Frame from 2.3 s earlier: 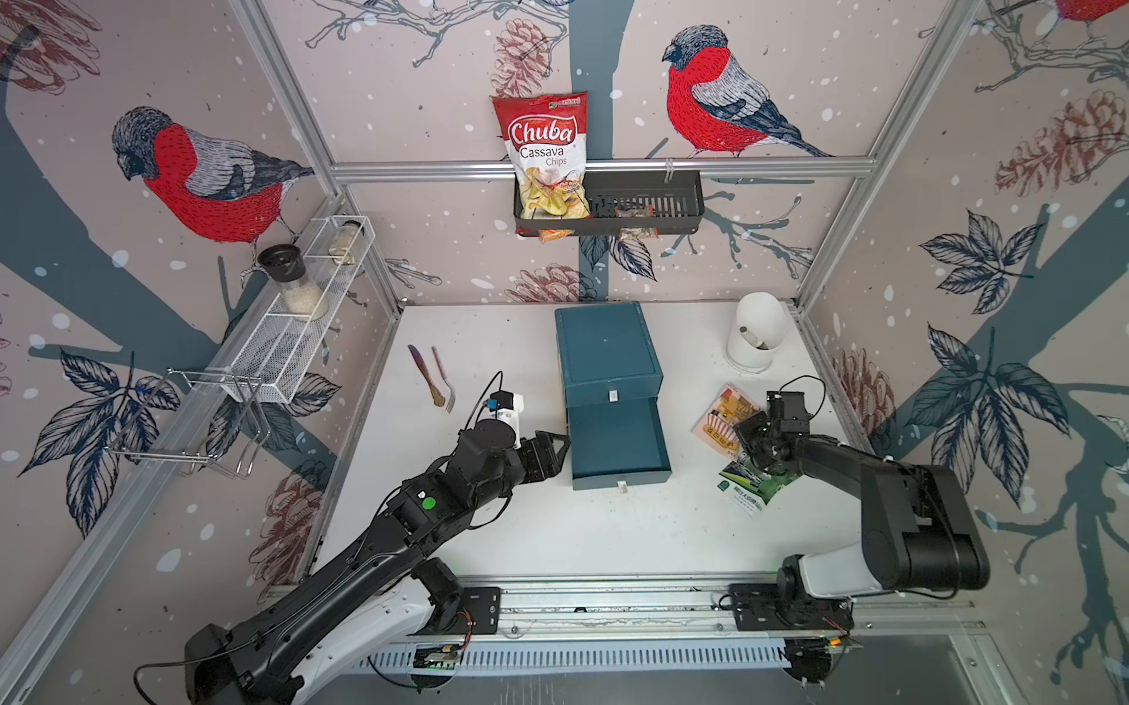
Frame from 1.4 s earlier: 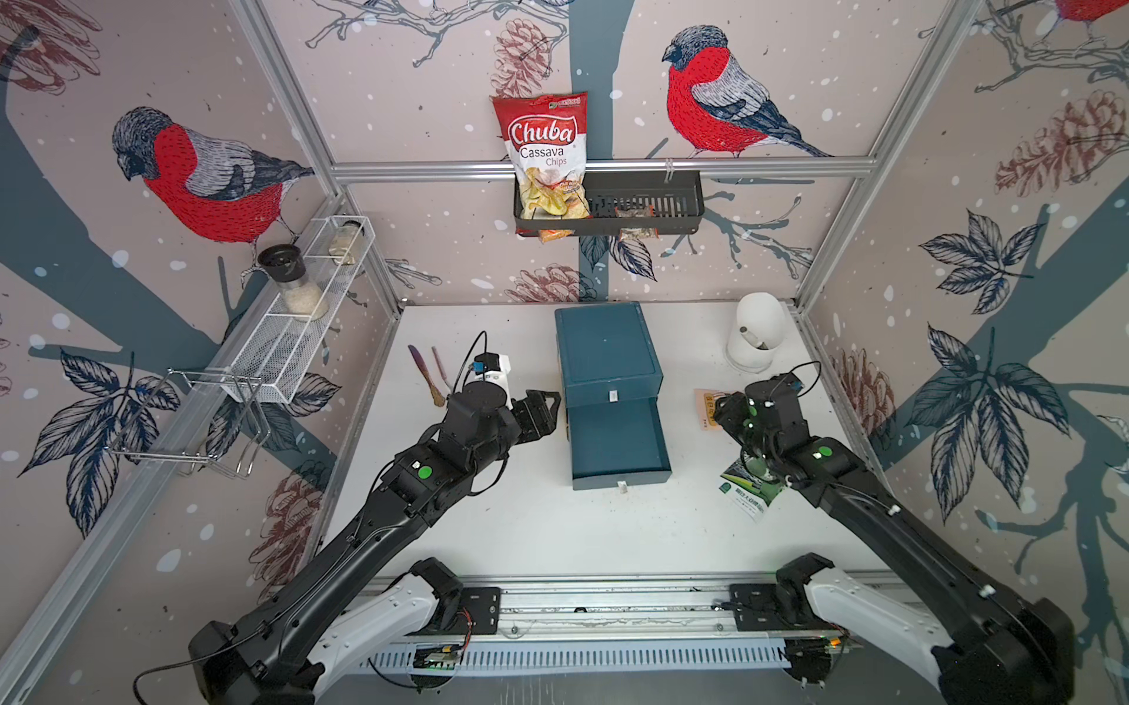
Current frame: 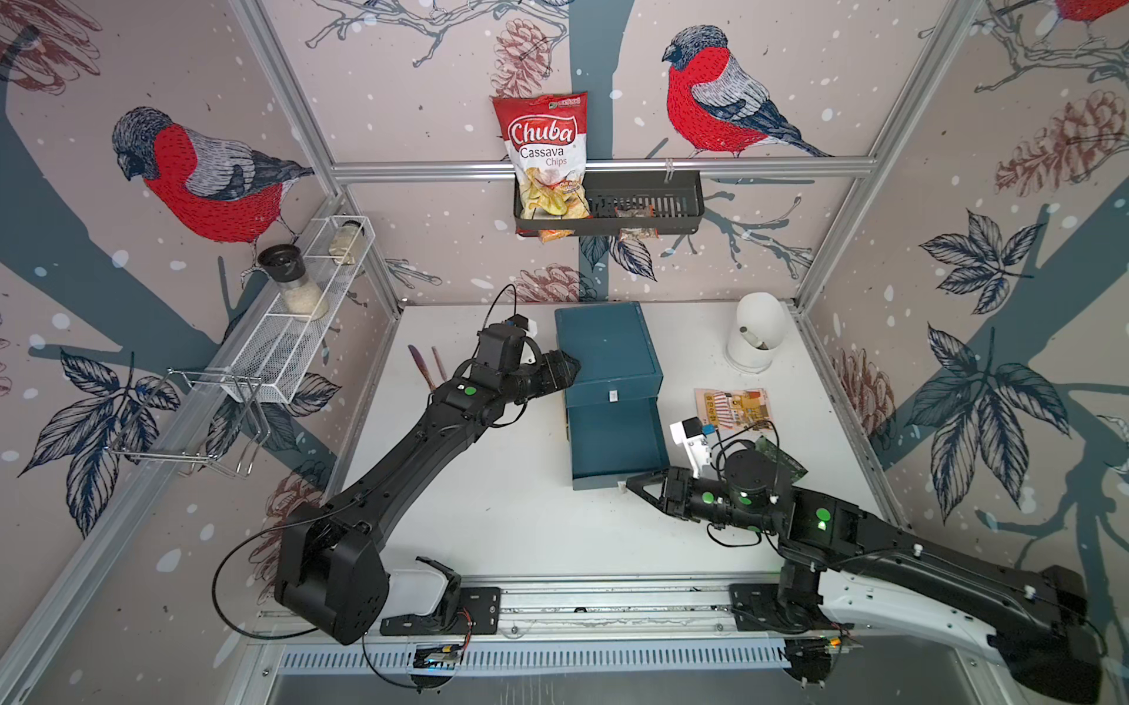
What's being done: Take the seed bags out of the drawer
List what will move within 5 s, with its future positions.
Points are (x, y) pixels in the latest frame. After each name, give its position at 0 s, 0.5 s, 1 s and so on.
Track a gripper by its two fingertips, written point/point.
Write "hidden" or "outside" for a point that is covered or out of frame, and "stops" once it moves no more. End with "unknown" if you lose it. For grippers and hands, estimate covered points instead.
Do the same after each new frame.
teal drawer: (617, 442) (616, 441) (614, 434) (608, 403) (607, 392) (607, 388) (608, 382) stops
robot's right gripper: (627, 482)/(634, 484) (627, 506)/(646, 509) (613, 475)/(623, 476) (607, 432)/(615, 433) (610, 422)/(615, 423) (618, 413)/(628, 415) (606, 407)/(632, 413) (601, 429)/(642, 437) (629, 447)/(651, 453) (625, 444)/(636, 451) (615, 440)/(623, 447)

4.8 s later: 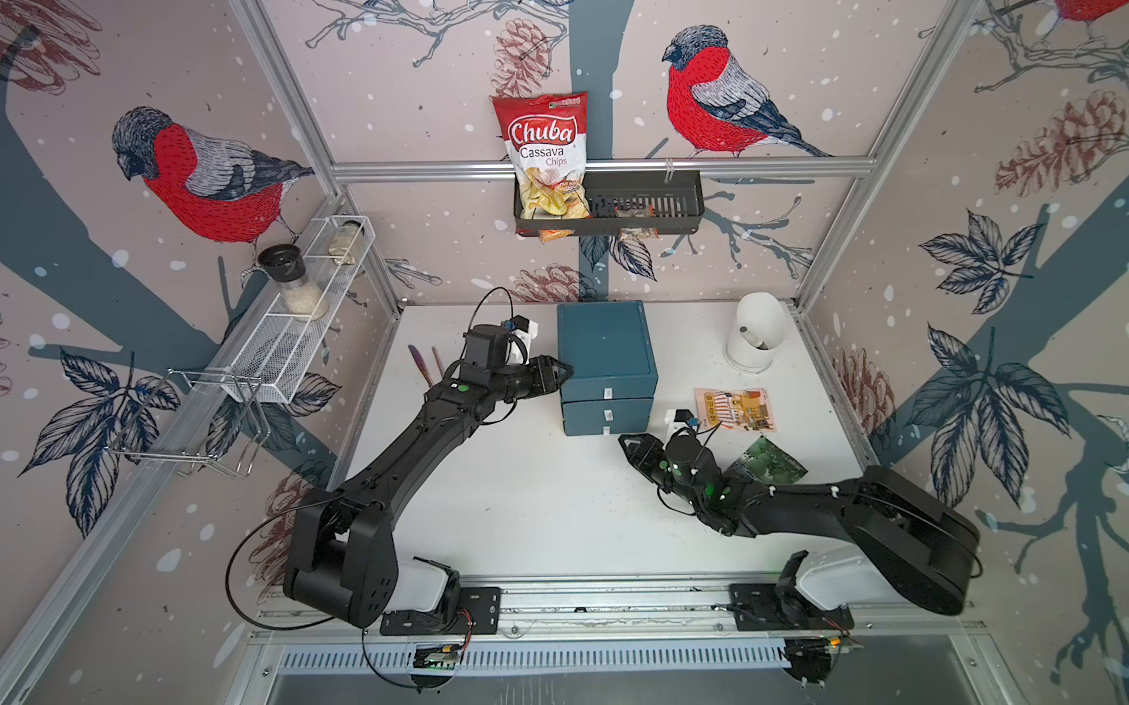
teal drawer: (607, 393) (607, 393) (606, 398) (604, 407) (603, 427) (604, 445) (606, 452) (607, 457) stops
pink flower seed bag: hidden hidden hidden hidden (599, 419) (599, 438) (600, 445) (600, 450) stops
robot's left gripper: (556, 375)/(571, 372) (557, 375)/(572, 372) (557, 375)/(572, 372) (557, 376)/(572, 373) (555, 375)/(570, 373) (556, 378)/(570, 375) (557, 378)/(572, 376) (552, 380)/(572, 376) (547, 380)/(570, 375) (544, 381)/(567, 376) (533, 373)/(557, 368)
robot's right gripper: (620, 438)/(629, 445) (608, 440)/(615, 448) (605, 427)/(610, 433) (607, 432)/(607, 433) (604, 463)/(605, 464) (608, 489)/(610, 489) (609, 494)/(611, 495) (609, 496)/(620, 500) (605, 478)/(633, 485) (643, 457)/(672, 465) (643, 453)/(673, 459)

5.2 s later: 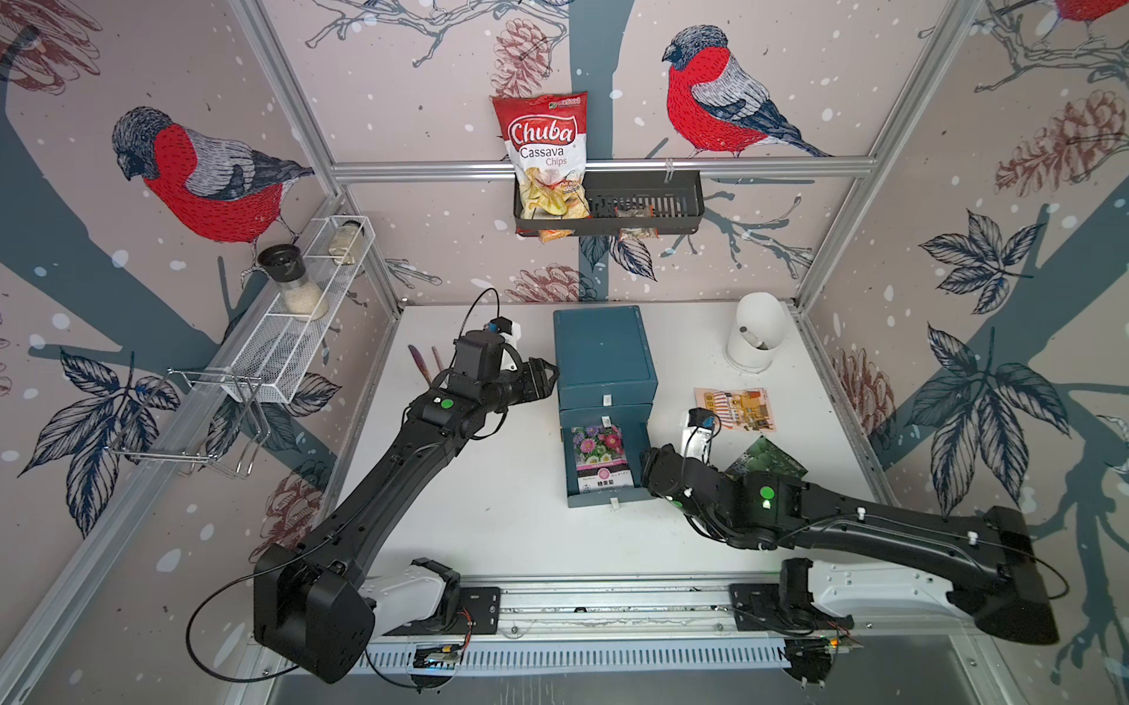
robot's left gripper: (534, 375)/(558, 369) (543, 378)/(565, 372) (549, 373)/(568, 369) (555, 369)/(569, 367) (553, 365)/(563, 364) (553, 369)/(568, 368) (558, 381)/(573, 378) stops
robot's right gripper: (641, 452)/(670, 458) (637, 457)/(660, 460) (637, 451)/(660, 455) (635, 452)/(657, 455) (624, 459)/(646, 461) (613, 469)/(634, 470) (607, 467)/(631, 471) stops

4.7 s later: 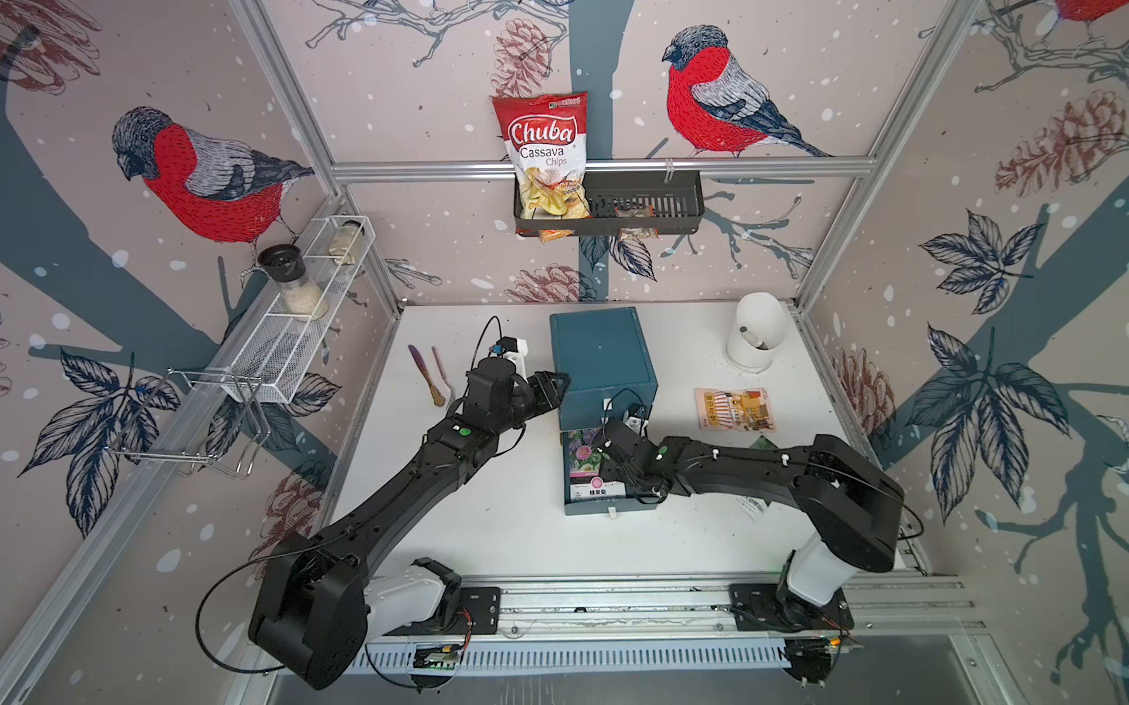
green seed bag: (760, 472) (760, 472) (760, 472) (760, 472) (760, 472) (761, 473) (769, 475) (778, 477) stops
pink flower seed bag: (596, 462) (596, 460) (593, 459) (595, 460) (615, 459) (691, 453) (723, 483) (726, 489) (720, 477) (731, 463) (722, 464)
robot's right gripper: (603, 458)/(626, 462) (605, 462)/(623, 465) (604, 462)/(605, 462) (602, 458)/(603, 458) (623, 457)/(624, 457) (721, 455)/(722, 456) (728, 495)/(730, 496) (754, 492)/(755, 493) (729, 484)/(730, 485) (747, 469)/(749, 470) (737, 462)/(738, 463)

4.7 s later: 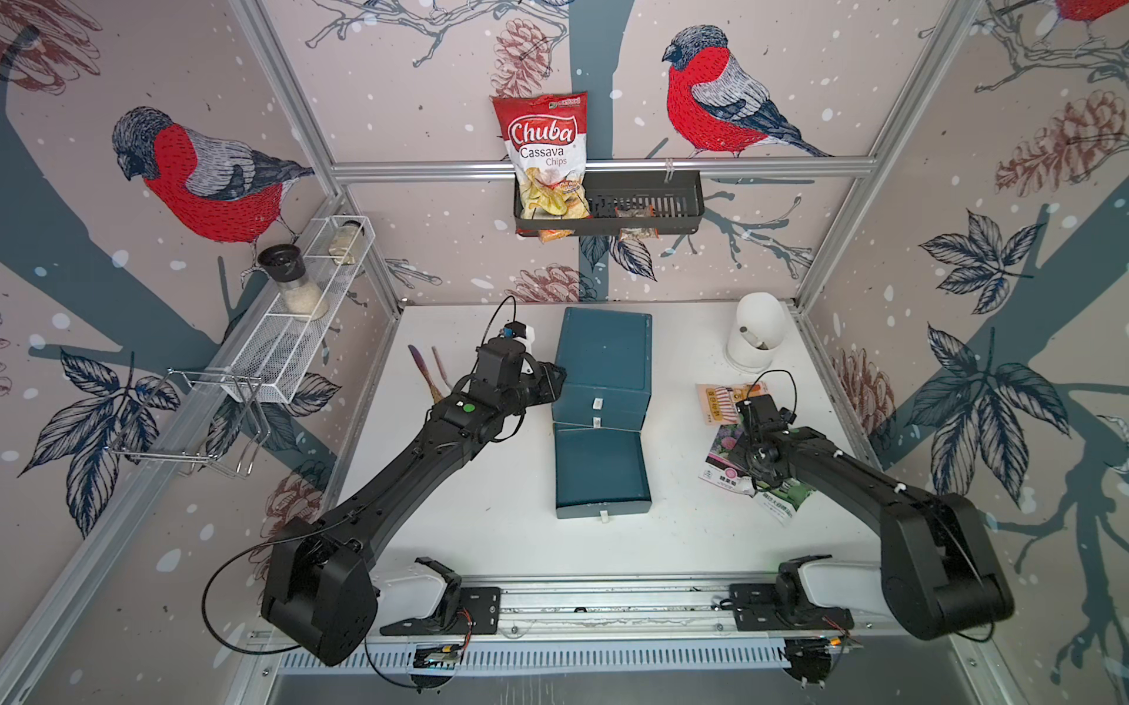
teal drawer: (602, 472) (602, 472) (605, 476) (605, 476) (604, 476) (599, 462) (598, 456) (598, 456) (598, 455) (598, 442) (598, 422)
pink flower seed bag: (736, 456) (713, 469) stops
robot's right gripper: (750, 463)/(751, 464) (730, 473)/(732, 473) (708, 453)/(734, 464) (614, 518)/(649, 512) (593, 529)/(623, 526) (577, 507)/(603, 504) (579, 510)/(605, 507) (591, 502)/(615, 504) (592, 499)/(612, 501) (595, 482)/(609, 485) (603, 457)/(609, 459)

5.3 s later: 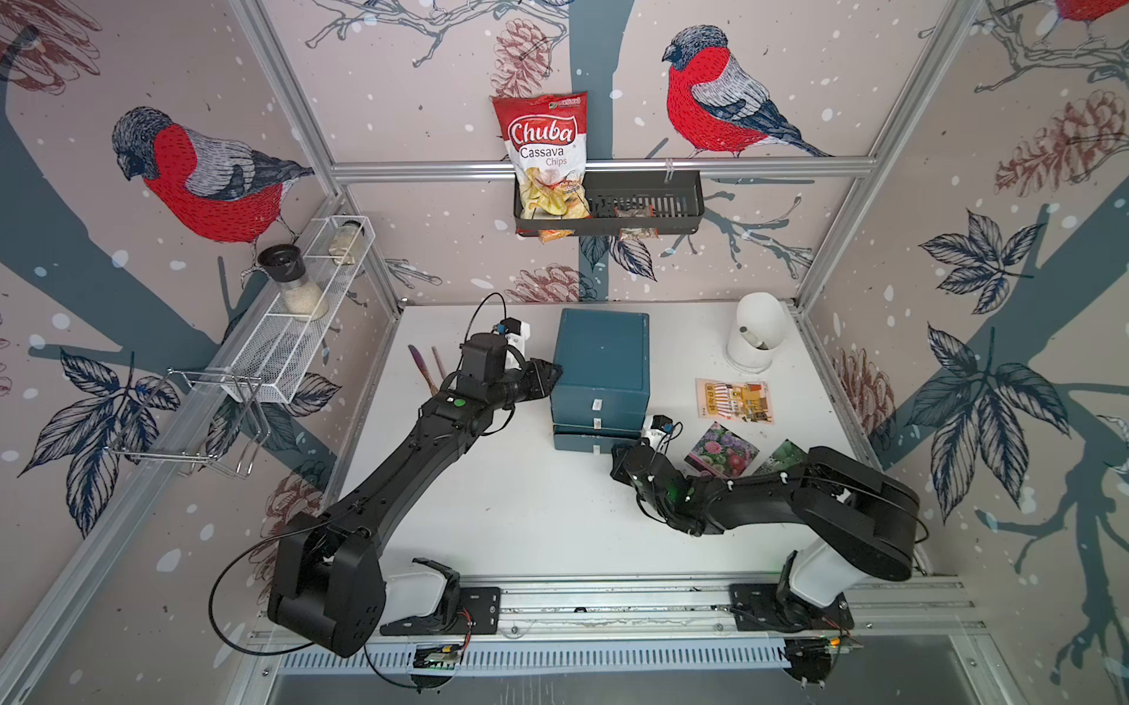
robot's left gripper: (552, 375)/(561, 373) (551, 375)/(562, 372) (550, 379)/(566, 374) (553, 385)/(569, 379) (531, 367)/(555, 359) (447, 348)/(491, 337) (383, 391)/(425, 363) (403, 419)/(444, 399) (433, 400)/(474, 393) stops
robot's right gripper: (613, 447)/(619, 449) (615, 438)/(621, 441) (611, 436)/(627, 442) (624, 438)/(649, 443) (649, 427)/(676, 430) (684, 397)/(719, 410) (797, 384)/(835, 418) (807, 413)/(848, 445) (766, 390)/(810, 407) stops

